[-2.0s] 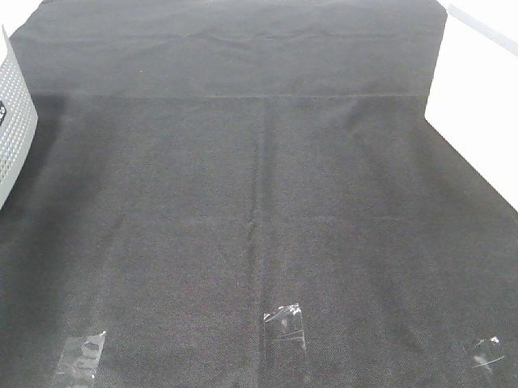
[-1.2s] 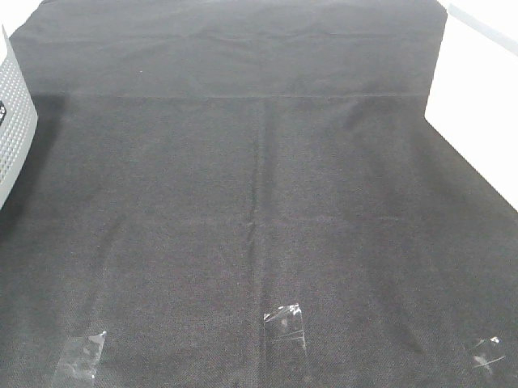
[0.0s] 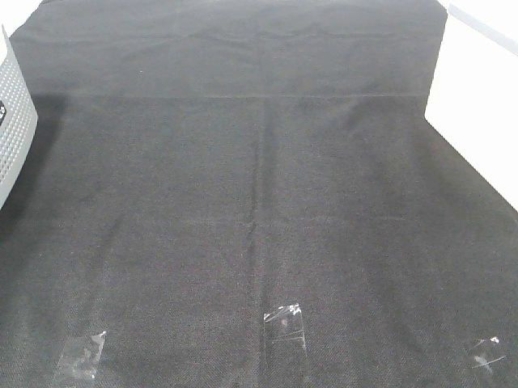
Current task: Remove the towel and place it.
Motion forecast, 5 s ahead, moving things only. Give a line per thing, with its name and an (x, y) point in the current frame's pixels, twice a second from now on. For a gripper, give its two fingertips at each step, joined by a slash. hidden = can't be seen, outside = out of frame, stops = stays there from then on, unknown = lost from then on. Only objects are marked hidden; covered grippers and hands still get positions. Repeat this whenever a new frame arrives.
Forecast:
blue towel: hidden hidden hidden hidden hidden hidden hidden (56, 49) (97, 61) (110, 62) (110, 64)
right gripper: outside outside outside outside outside outside (473, 221)/(510, 212) (369, 118)/(401, 73) (308, 120)/(322, 77) (207, 95)/(222, 59) (164, 110)/(189, 75)

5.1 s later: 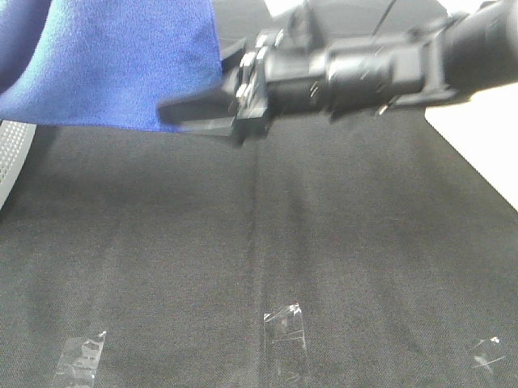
blue towel: (110, 64) (111, 65) (113, 67) (125, 88) (174, 93) (224, 96) (248, 79) (253, 69) (252, 62) (251, 56) (251, 55)
right gripper: (159, 112)/(185, 78) (166, 123)/(184, 101) (172, 110)/(176, 107) (191, 140)/(194, 135) outside outside outside outside outside outside outside

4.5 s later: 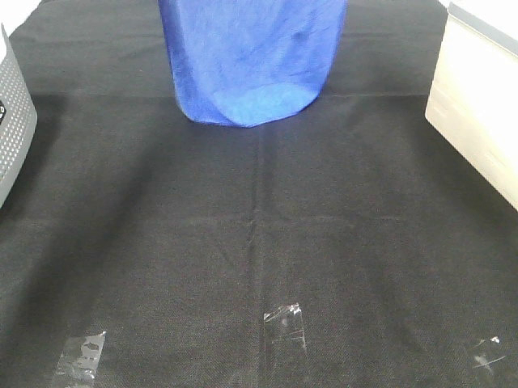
blue towel: (251, 56) (251, 55) (250, 54) (234, 59) (223, 62) (251, 63) (255, 67) (247, 72) (239, 77) (223, 91) (224, 133)

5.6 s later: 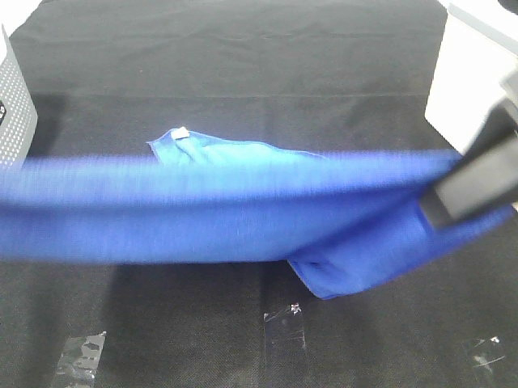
blue towel: (246, 212) (222, 265) (224, 276) (228, 284) (231, 284) (232, 285) (228, 287) (233, 289) stops
right gripper: (429, 214)/(425, 204) (456, 309)/(450, 296) (461, 351)/(456, 343) (465, 386)/(461, 384) outside outside outside outside outside outside outside

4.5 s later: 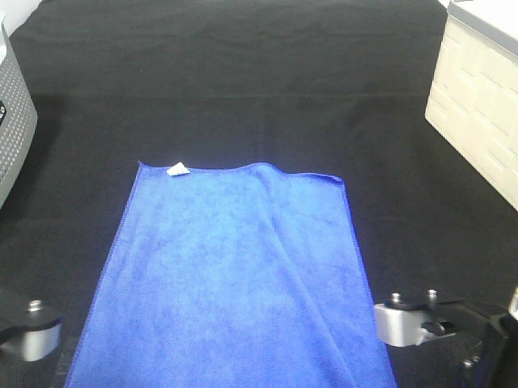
left gripper: outside outside outside outside outside outside outside (97, 268)/(47, 259) (91, 202)/(38, 195) (96, 159)/(46, 155) (112, 154)/(68, 152)
right gripper: outside outside outside outside outside outside outside (377, 254)/(417, 252) (365, 182)/(408, 188) (358, 140)/(402, 152) (361, 141)/(401, 155)

